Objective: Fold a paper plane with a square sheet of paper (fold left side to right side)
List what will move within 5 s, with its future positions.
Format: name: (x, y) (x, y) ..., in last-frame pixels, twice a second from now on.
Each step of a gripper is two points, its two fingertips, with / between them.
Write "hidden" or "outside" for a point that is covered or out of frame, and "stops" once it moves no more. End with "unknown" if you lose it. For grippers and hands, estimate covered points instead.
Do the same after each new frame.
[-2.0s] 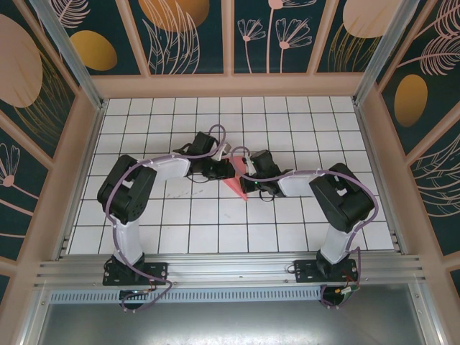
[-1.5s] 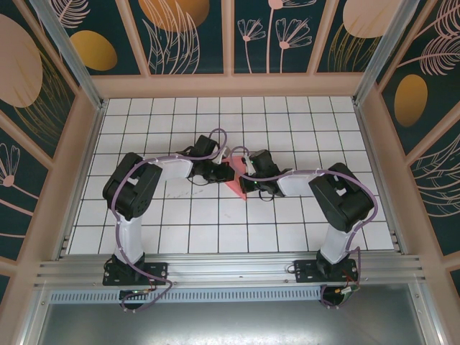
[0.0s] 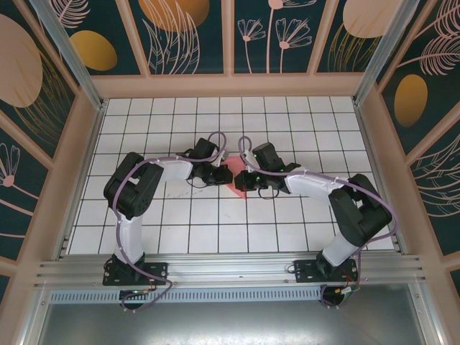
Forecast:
robot's left gripper: (231, 181)/(232, 181) (231, 181)/(232, 181) (231, 181)/(232, 181) (231, 181)/(232, 181) (230, 181)/(232, 181) (229, 174)/(232, 173) (232, 186)/(233, 186) (234, 188)/(235, 188) (233, 186)/(234, 186) (227, 179)/(227, 179) (214, 165)/(215, 165)
robot's right gripper: (235, 184)/(235, 184) (235, 193)/(235, 193) (236, 192)/(236, 192) (238, 193)/(238, 194) (239, 196)/(239, 196) stops

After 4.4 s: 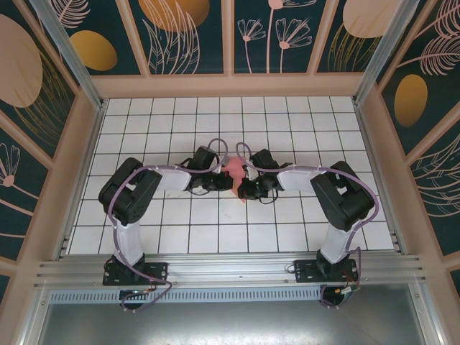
robot's left gripper: (232, 184)/(232, 184) (212, 166)/(213, 166) (233, 176)/(234, 176) (232, 183)/(232, 183) (232, 182)/(233, 182) (231, 180)/(234, 180) (210, 163)/(220, 161) (212, 175)/(222, 170) (216, 181)/(226, 176) (226, 176)/(231, 173) (228, 174)/(231, 173)
robot's right gripper: (240, 197)/(240, 197) (240, 197)/(240, 197) (240, 197)/(240, 197) (240, 197)/(240, 197) (243, 200)/(243, 200) (249, 201)/(249, 201) (240, 176)/(251, 176) (240, 177)/(241, 177) (244, 176)/(244, 176) (243, 175)/(247, 175) (235, 177)/(248, 173)

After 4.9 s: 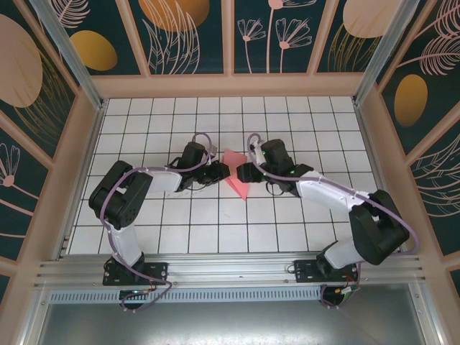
robot's left gripper: (228, 174)/(231, 173) (229, 171)/(232, 170) (229, 171)/(233, 169) (227, 169)/(233, 166) (217, 165)/(224, 162) (221, 176)/(227, 173) (225, 176)/(231, 173) stops
robot's right gripper: (239, 171)/(253, 168) (234, 188)/(246, 185) (234, 186)/(244, 183) (236, 185)/(242, 183) (237, 185)/(237, 185) (239, 190)/(239, 190) (236, 188)/(236, 188) (236, 188)/(236, 188) (235, 188)/(240, 188) (239, 176)/(245, 177) (238, 176)/(240, 177)

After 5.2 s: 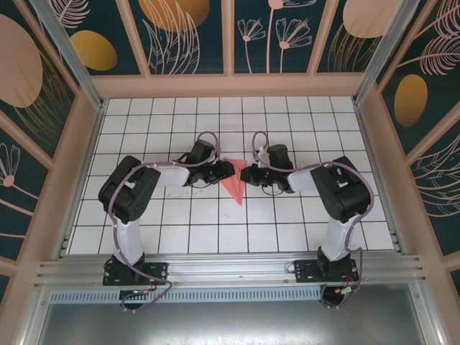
robot's left gripper: (227, 176)/(234, 172) (227, 176)/(233, 172) (227, 176)/(234, 172) (226, 171)/(234, 167) (236, 164)/(240, 162) (234, 170)/(238, 168) stops
robot's right gripper: (239, 176)/(239, 176) (242, 178)/(242, 178) (243, 178)/(244, 178) (243, 179)/(243, 179) (243, 179)/(243, 179) (243, 179)/(243, 179) (243, 179)/(243, 179) (244, 168)/(246, 169) (235, 184)/(235, 184) (236, 186)/(236, 186) (237, 189)/(237, 189)

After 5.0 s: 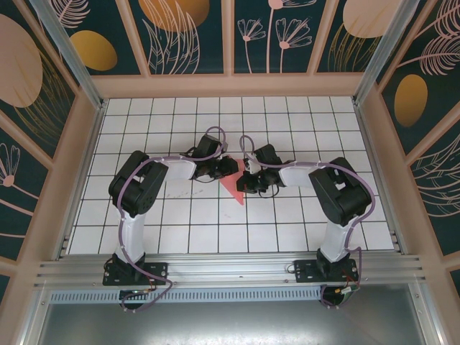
robot's right gripper: (237, 189)/(237, 189) (233, 186)/(233, 186) (236, 191)/(236, 191) (236, 192)/(236, 192) (237, 193)/(237, 193) (238, 194)/(238, 194) (239, 198)/(239, 198) (241, 201)/(241, 201) (237, 198)/(237, 198) (239, 203)/(239, 203) (241, 202)/(241, 202)

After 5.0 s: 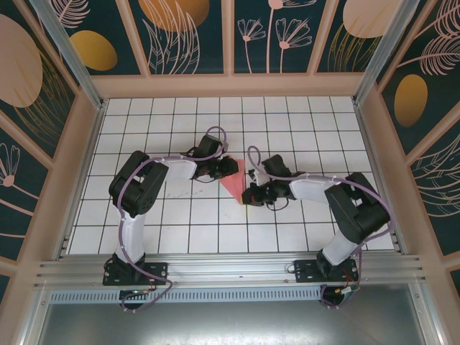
robot's left gripper: (233, 171)/(237, 170) (233, 171)/(237, 170) (233, 168)/(236, 167) (235, 177)/(237, 176) (236, 177)/(237, 176) (236, 169)/(237, 168) (234, 155)/(235, 154) (230, 151)/(232, 150) (235, 165)/(236, 164) stops
robot's right gripper: (242, 202)/(242, 202) (236, 188)/(236, 188) stops

